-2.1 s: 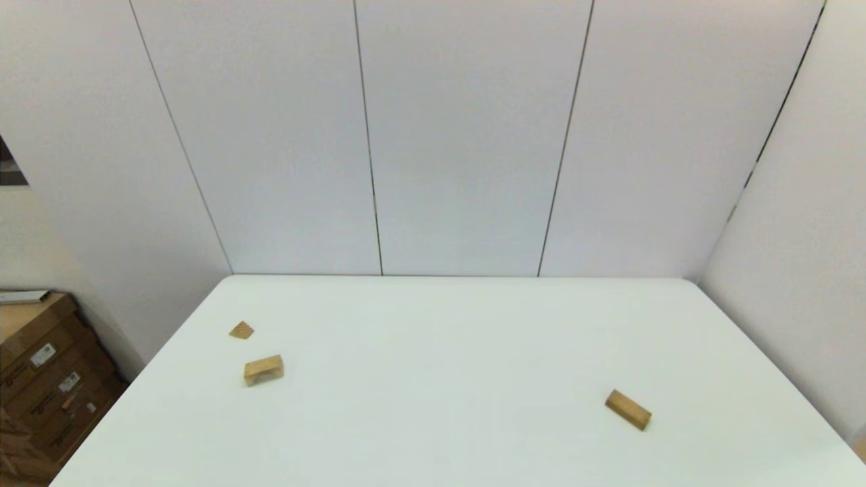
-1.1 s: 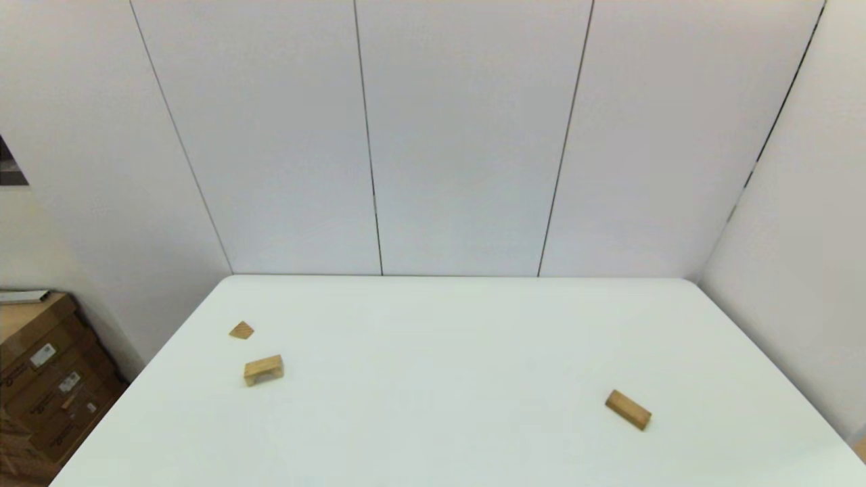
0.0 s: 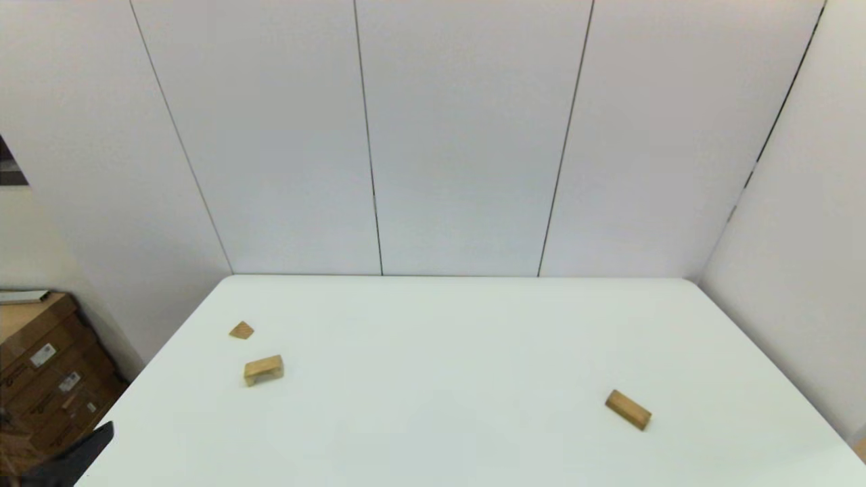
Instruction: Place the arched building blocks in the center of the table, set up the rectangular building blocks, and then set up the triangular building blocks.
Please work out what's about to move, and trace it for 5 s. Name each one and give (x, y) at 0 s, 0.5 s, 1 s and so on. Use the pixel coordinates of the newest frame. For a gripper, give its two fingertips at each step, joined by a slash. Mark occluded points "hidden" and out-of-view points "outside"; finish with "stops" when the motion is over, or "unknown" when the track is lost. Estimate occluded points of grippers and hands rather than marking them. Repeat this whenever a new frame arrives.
robot's left gripper: (13, 416)/(113, 417) (150, 362)/(221, 364) (191, 340)/(240, 360) (198, 337)/(233, 367) (219, 341)/(242, 379) (252, 342)/(271, 382) (255, 348)/(273, 387) (254, 355)/(272, 393) (254, 357)/(272, 394) (258, 365)/(268, 385) (262, 368)/(266, 377)

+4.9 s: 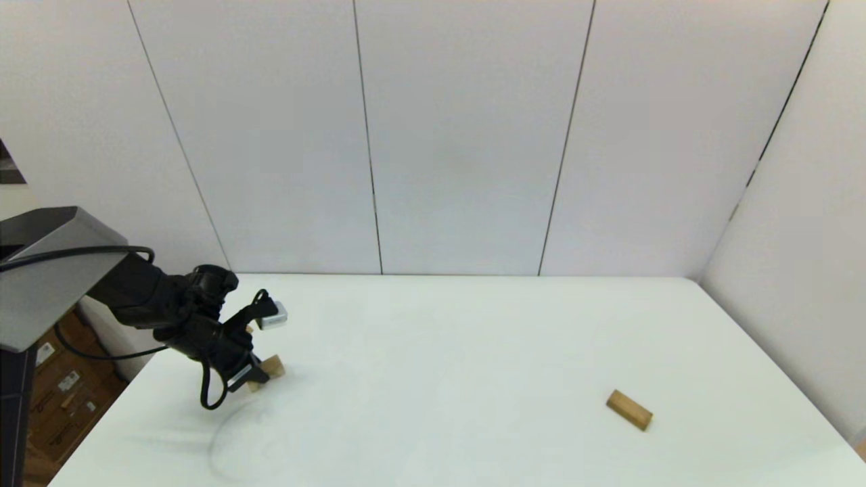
arched wooden block: (265, 373) (325, 337) (420, 360) (443, 392) (447, 404) (450, 408) stops
robot's left gripper: (261, 369)/(266, 378) (321, 331)/(324, 341) (424, 350)/(426, 363) (441, 388)/(443, 402) (446, 398)/(448, 412) (447, 401)/(449, 414) (447, 401)/(449, 415) (449, 399)/(451, 413) (449, 403)/(451, 417) (448, 394)/(453, 425) (449, 367)/(457, 414)

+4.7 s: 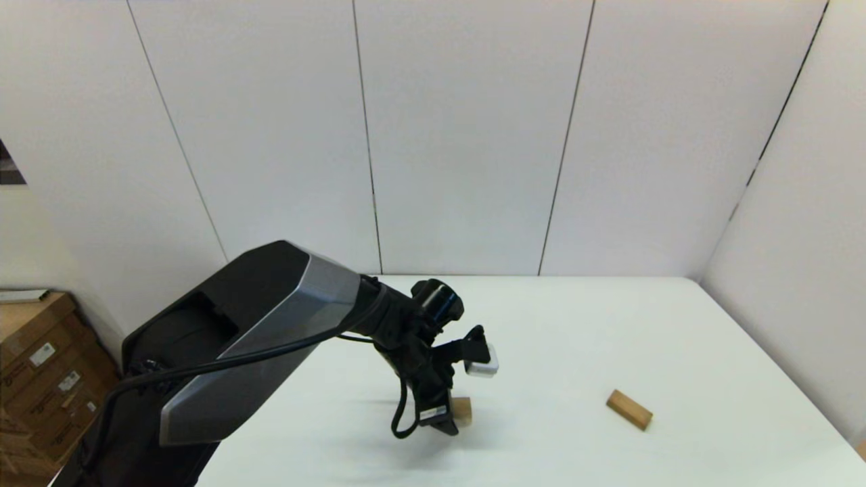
robot's left gripper: (448, 387)/(454, 428) (444, 332)/(456, 382) (371, 254)/(391, 318) (183, 207)/(229, 286) outside outside outside outside stops
robot's right gripper: outside outside outside outside outside outside outside outside outside outside (862, 484)/outside

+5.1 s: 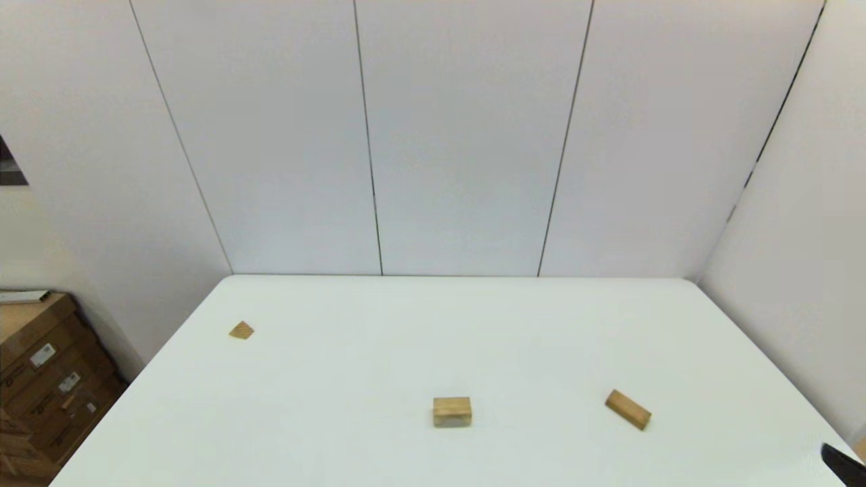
robot's right gripper: (830, 449)/outside (687, 367)/(758, 359) (655, 404)/(706, 380) (656, 428)/(690, 384) (636, 432)/(664, 388) (620, 424)/(647, 384) (623, 426)/(651, 390) (621, 428)/(650, 393) (620, 428)/(649, 394) (619, 428)/(648, 394) (625, 418)/(641, 402)

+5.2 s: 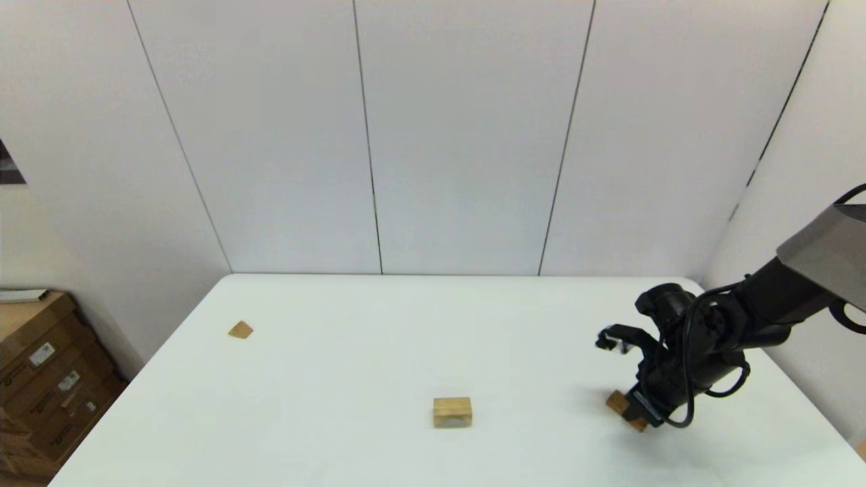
rectangular wooden block: (628, 411) (622, 405) (545, 386) (490, 402) (466, 408) (460, 412) (457, 408) (456, 408) stops
robot's right gripper: (629, 414)/(636, 406) (623, 409)/(630, 402) (549, 390)/(555, 379) (490, 403)/(494, 388) (462, 417)/(466, 403) (461, 419)/(465, 405) (460, 412)/(463, 399) (458, 410)/(462, 397) stops

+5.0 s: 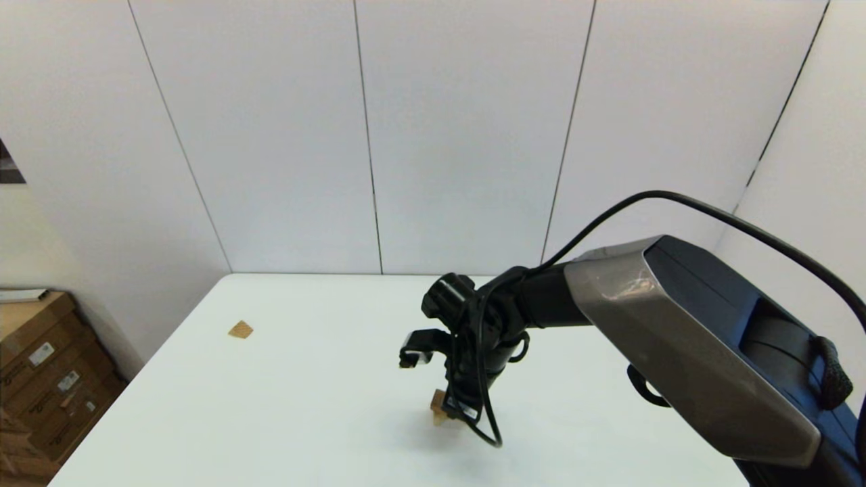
robot's right gripper: (454, 408)/(457, 396) (455, 403)/(459, 392) (456, 404)/(460, 392) (459, 407)/(463, 395) (457, 405)/(461, 394) (455, 405)/(459, 393) (454, 407)/(459, 392) (448, 418)/(462, 379) (457, 366)/(484, 321) (620, 265)/(665, 206) outside

